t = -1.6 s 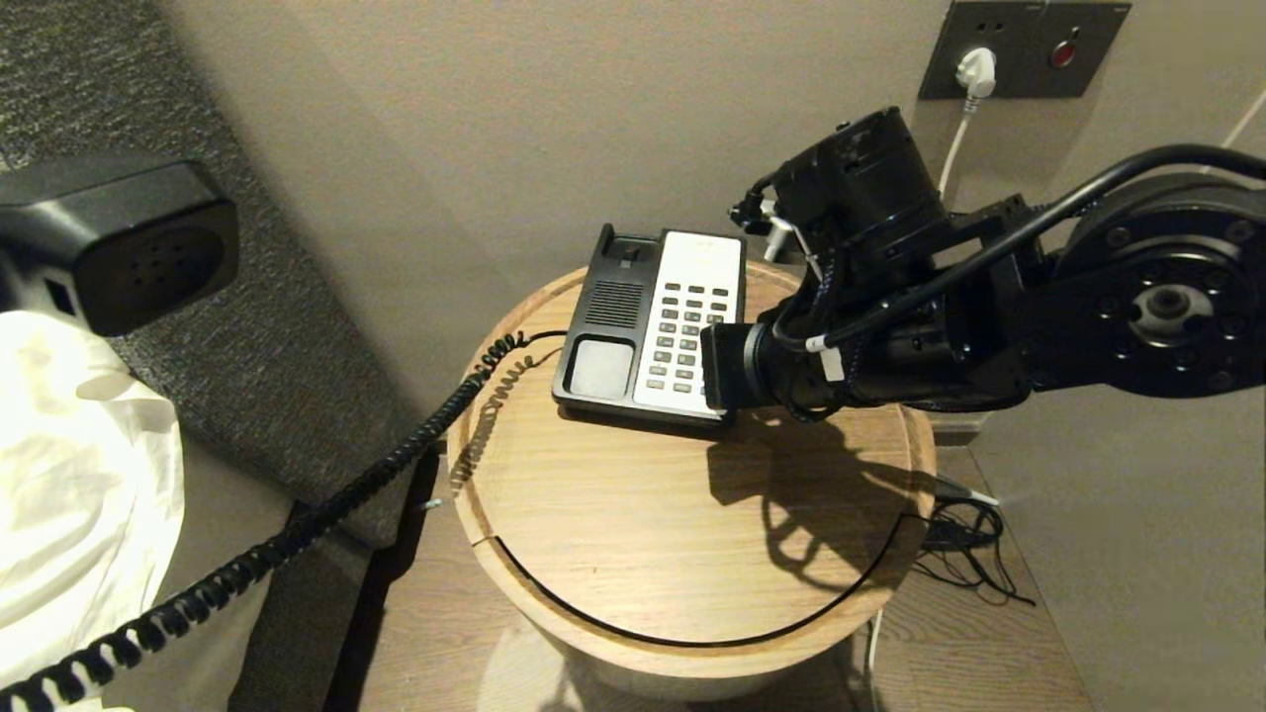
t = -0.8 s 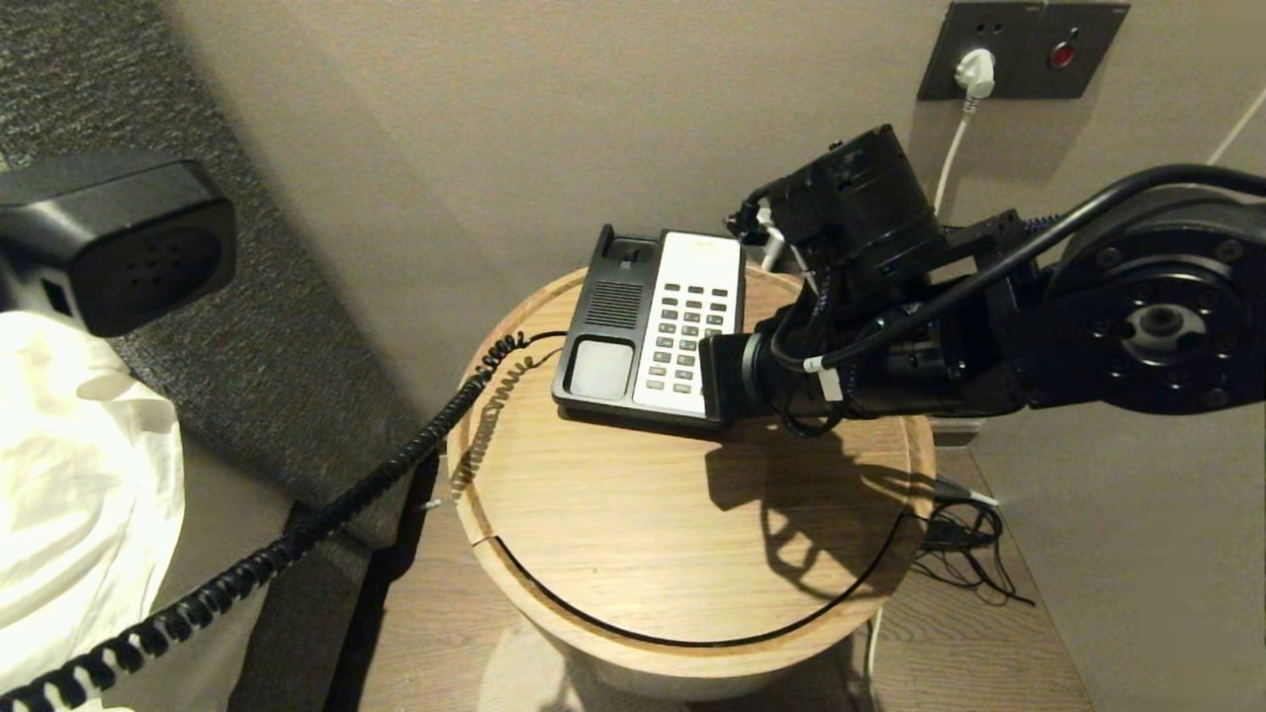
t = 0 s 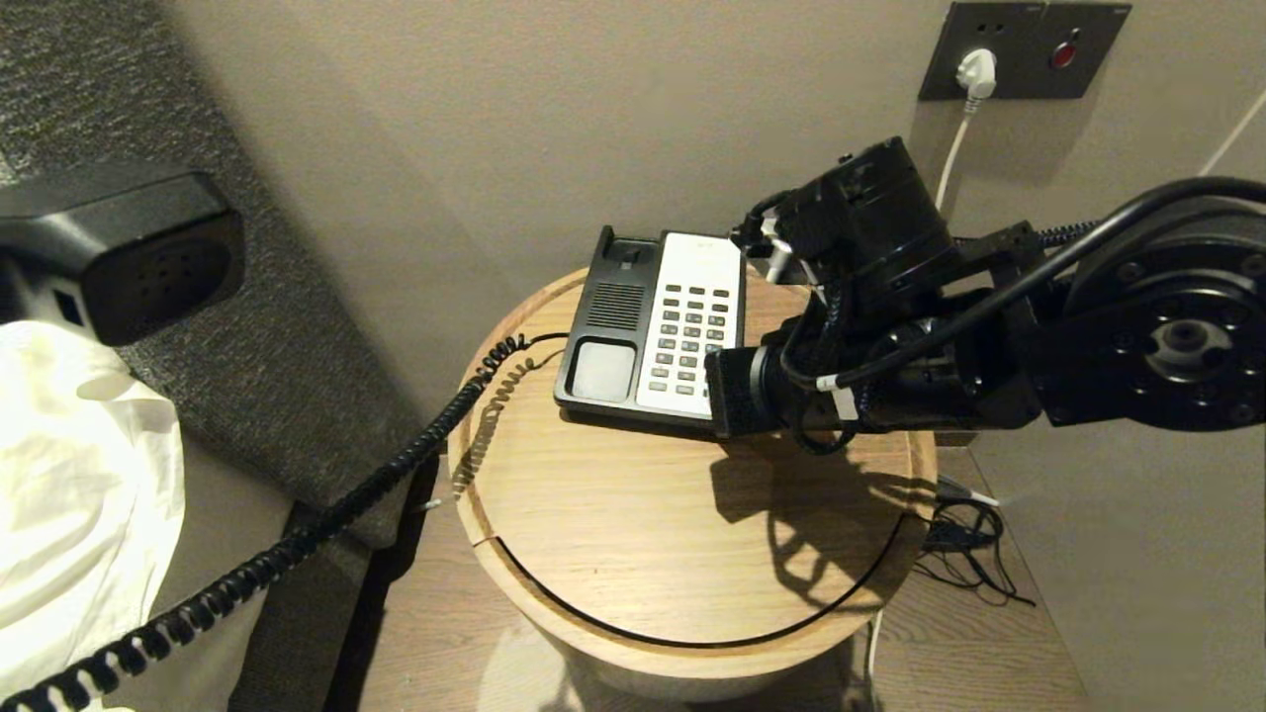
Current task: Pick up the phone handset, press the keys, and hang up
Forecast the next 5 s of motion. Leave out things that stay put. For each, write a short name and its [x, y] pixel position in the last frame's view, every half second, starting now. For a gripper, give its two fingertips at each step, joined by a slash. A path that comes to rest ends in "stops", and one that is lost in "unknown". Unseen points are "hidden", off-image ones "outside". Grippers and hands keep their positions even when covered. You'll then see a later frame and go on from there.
black phone handset: [89, 257] [131, 295] [174, 333] [240, 352] [399, 293] [538, 268] [601, 298] [608, 303] stops
robot's left gripper: outside outside outside [224, 355]/[257, 352] [409, 235]/[459, 234] [516, 204]/[564, 205] [574, 224]/[620, 228] [584, 239]/[628, 244] [592, 259]/[635, 266] [595, 280]/[658, 291] [556, 261]/[650, 277]
robot's right gripper: [720, 404]/[722, 403] [745, 359]/[748, 359] [883, 292]/[886, 293] outside outside stops

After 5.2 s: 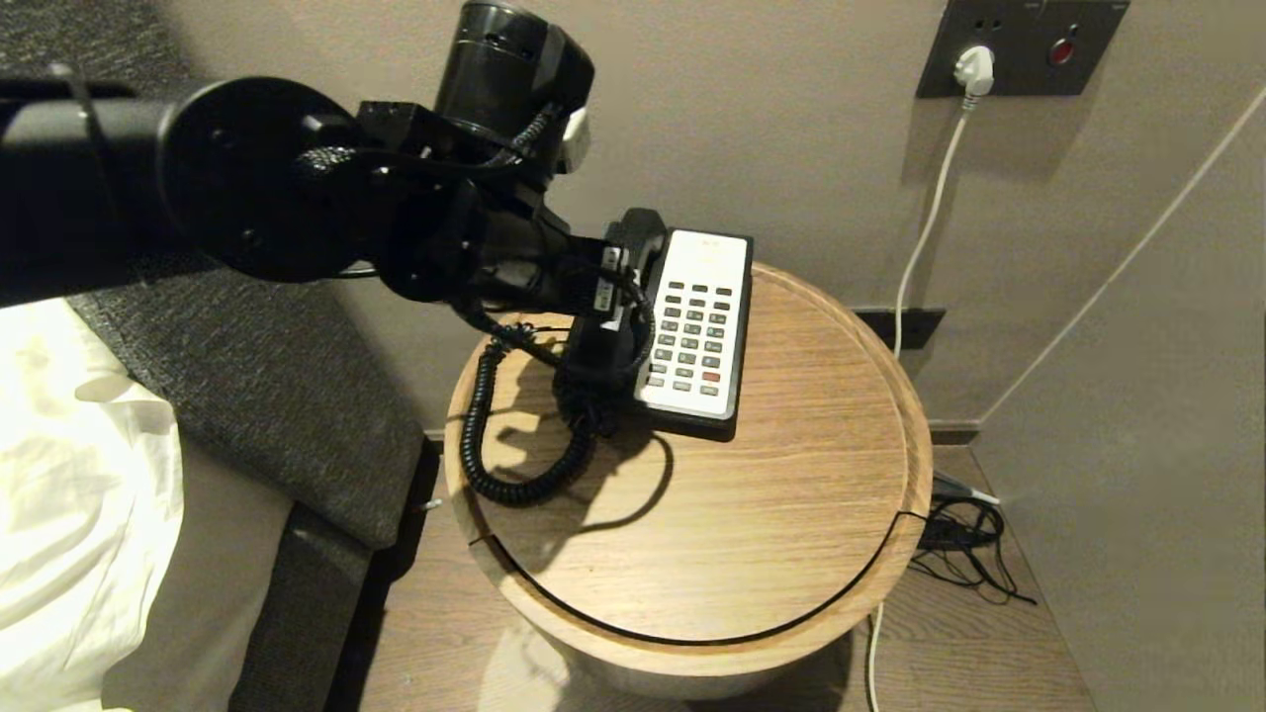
robot's left gripper: [530, 259]/[634, 276] [470, 255]/[577, 263] [345, 251]/[351, 251] outside outside outside outside outside outside outside outside
robot's right gripper: outside outside outside [1133, 293]/[1135, 294] [805, 319]/[807, 319] [717, 359]/[720, 359] [707, 376]/[710, 375] [706, 385]/[709, 385] [715, 377]/[717, 377] [864, 313]/[868, 313] outside

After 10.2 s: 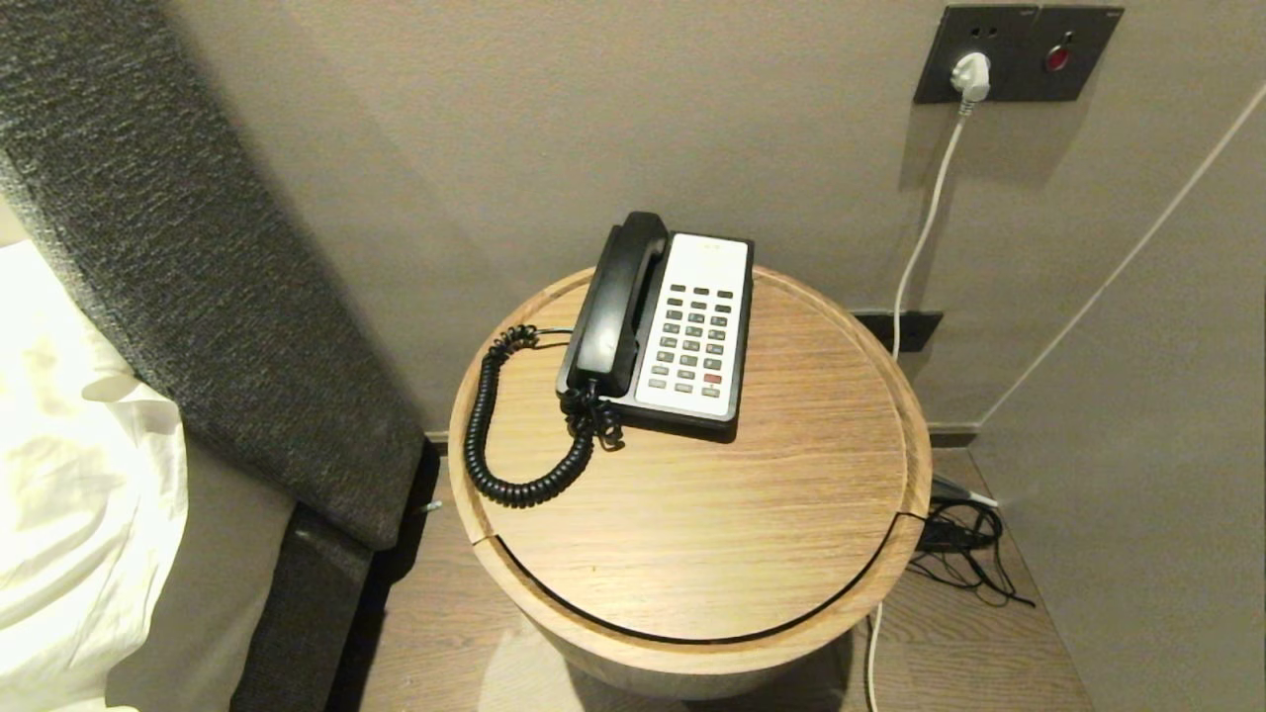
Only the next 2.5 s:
black phone handset: [617, 305] [619, 317] [622, 334] [623, 357] [624, 372] [625, 380]
phone base with white keypad: [659, 334] [657, 344] [657, 359] [656, 381] [655, 395] [655, 401]

